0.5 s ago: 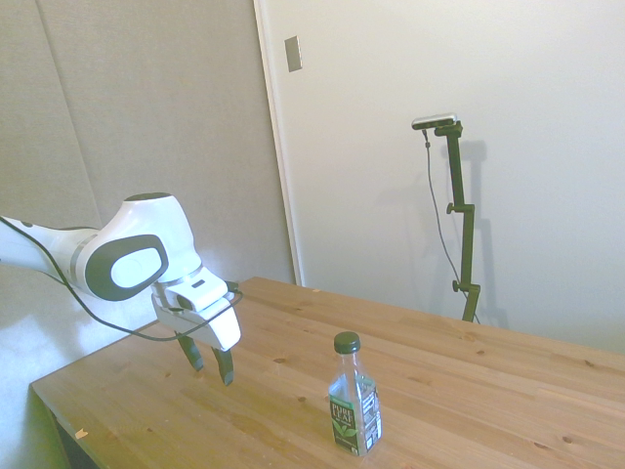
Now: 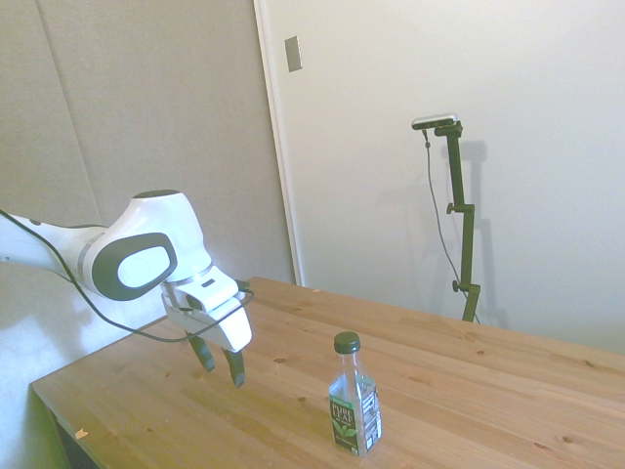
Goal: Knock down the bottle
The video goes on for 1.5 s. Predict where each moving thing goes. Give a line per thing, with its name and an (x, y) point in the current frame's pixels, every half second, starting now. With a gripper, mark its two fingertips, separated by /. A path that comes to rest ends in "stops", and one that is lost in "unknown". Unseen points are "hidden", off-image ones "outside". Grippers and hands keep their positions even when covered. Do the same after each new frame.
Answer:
gripper: (237, 379)/(211, 365) (285, 383)/(260, 370) (329, 385)/(313, 378) (340, 371)/(340, 371)

